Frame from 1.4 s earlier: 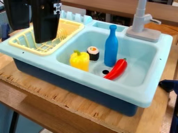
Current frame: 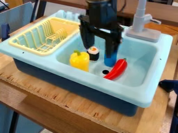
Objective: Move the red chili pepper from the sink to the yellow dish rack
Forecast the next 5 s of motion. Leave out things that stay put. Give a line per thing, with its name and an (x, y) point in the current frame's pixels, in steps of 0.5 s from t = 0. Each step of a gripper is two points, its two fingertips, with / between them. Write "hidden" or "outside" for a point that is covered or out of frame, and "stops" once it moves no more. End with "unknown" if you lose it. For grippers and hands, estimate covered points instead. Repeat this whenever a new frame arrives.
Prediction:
red chili pepper: (117, 70) (116, 70) (116, 70) (116, 70) (103, 54) (87, 33) (71, 12) (58, 8) (47, 16) (38, 24) (40, 30)
black robot gripper: (90, 48)/(109, 57) (96, 57)/(113, 65) (102, 66)/(117, 72) (108, 75)/(120, 80) outside outside outside outside outside (33, 25)/(44, 28) (35, 33)/(46, 36)

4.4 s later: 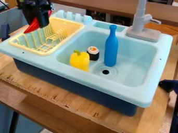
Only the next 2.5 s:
red chili pepper: (38, 22) (40, 29) (45, 35) (54, 40) (57, 42) (59, 44)
black robot gripper: (32, 24)/(44, 27) (35, 32)/(46, 35) (40, 40)/(50, 42) (48, 47)/(57, 48) (46, 42)/(59, 43) (43, 37)/(60, 39)

